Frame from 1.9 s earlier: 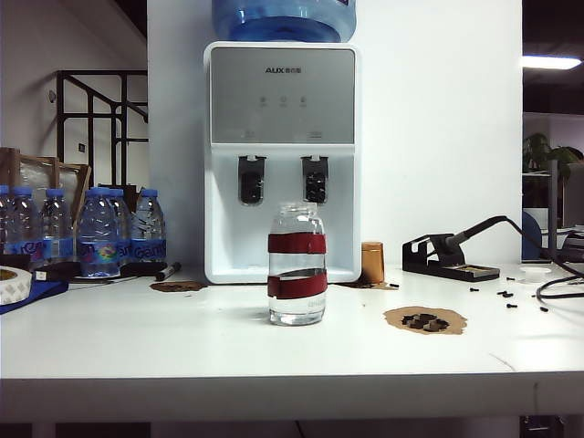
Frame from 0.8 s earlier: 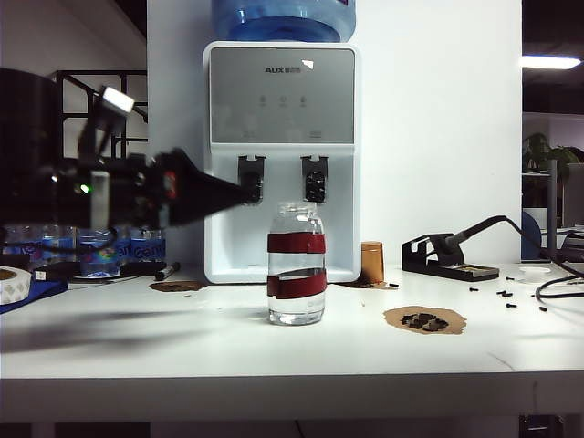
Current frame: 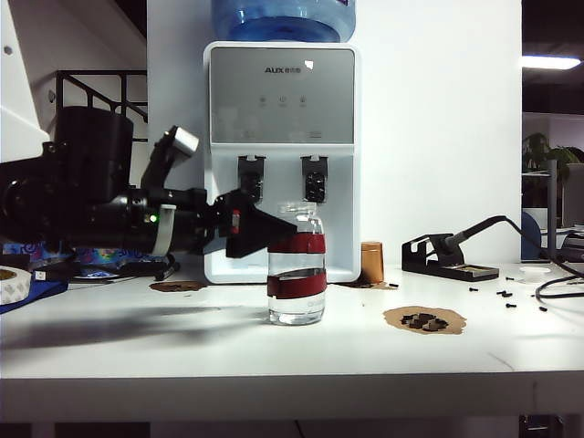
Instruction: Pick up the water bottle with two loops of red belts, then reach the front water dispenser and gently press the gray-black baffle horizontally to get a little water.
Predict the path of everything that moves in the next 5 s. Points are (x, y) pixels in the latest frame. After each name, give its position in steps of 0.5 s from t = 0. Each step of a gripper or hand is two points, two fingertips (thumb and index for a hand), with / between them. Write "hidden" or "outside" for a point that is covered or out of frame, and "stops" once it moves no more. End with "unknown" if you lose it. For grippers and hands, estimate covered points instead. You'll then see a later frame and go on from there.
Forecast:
clear bottle with two red bands: (297, 264) (298, 264) (294, 262) (284, 260) (260, 222) (249, 197) (246, 198) (247, 202) (251, 201) stops
robot's left gripper: (265, 233)/(301, 230) (294, 239)/(334, 240) (290, 259)/(333, 272) (296, 270)/(327, 278) (236, 220)/(273, 222) (242, 206)/(279, 206) (230, 219)/(266, 219) (236, 212)/(272, 212) stops
robot's right gripper: outside outside outside/(471, 2) outside/(486, 20) (465, 1)/(505, 34) (457, 15)/(498, 46) (447, 3)/(486, 38) (447, 2)/(486, 38) outside/(480, 37) outside/(475, 31) outside/(474, 31)

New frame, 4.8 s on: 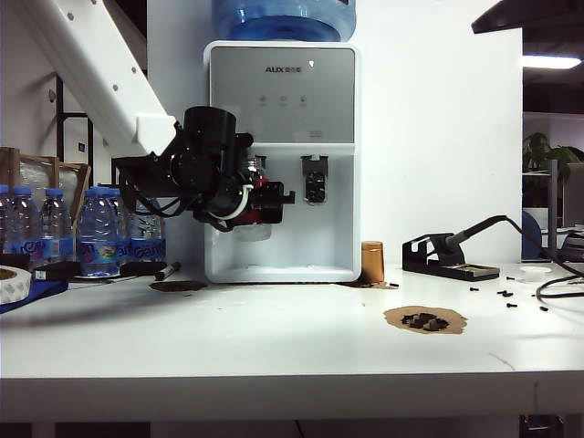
clear bottle with two red bands: (253, 200) (253, 200) (247, 193) (249, 197) (262, 206) (282, 203) (279, 245) (272, 261) stops
robot's left gripper: (240, 211)/(275, 210) (240, 211)/(275, 210) (244, 206)/(278, 205) (236, 189)/(274, 187) (260, 233)/(299, 230) (277, 212)/(317, 203) (278, 268)/(319, 262) (274, 273)/(315, 270) (271, 280)/(312, 281) (269, 282)/(309, 286) (266, 283)/(307, 288)
robot's right gripper: outside/(474, 31) outside/(474, 31) (434, 7)/(472, 44) (433, 5)/(470, 43) outside/(454, 32) outside/(453, 30) outside/(452, 30) outside/(434, 23) outside/(435, 25) stops

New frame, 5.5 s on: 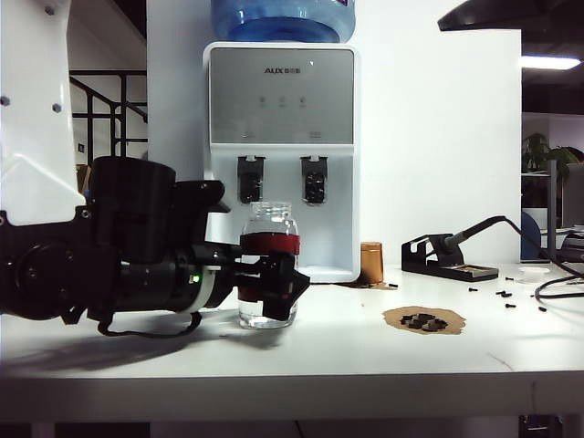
robot's left gripper: (250, 283)/(309, 291) (254, 310)/(308, 322) (185, 314)/(236, 336) (44, 175)/(49, 176) outside outside outside stops
robot's right gripper: outside/(438, 26) outside/(451, 0) outside outside outside outside outside outside outside stops

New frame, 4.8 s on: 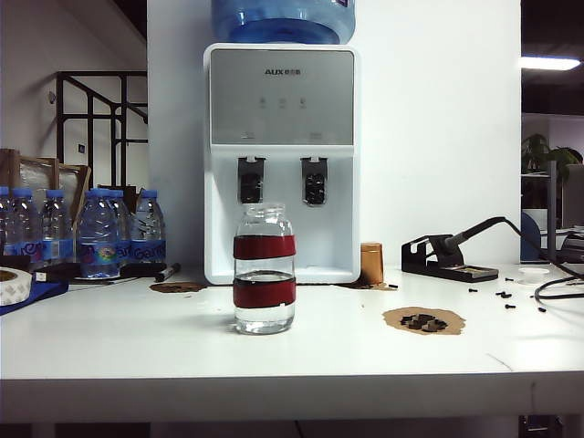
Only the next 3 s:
clear bottle with two red bands: (265, 268) (265, 268) (265, 268) (247, 181) hidden hidden hidden
human hand: outside outside (245, 206)/(276, 180) (239, 174)/(264, 125) outside outside outside

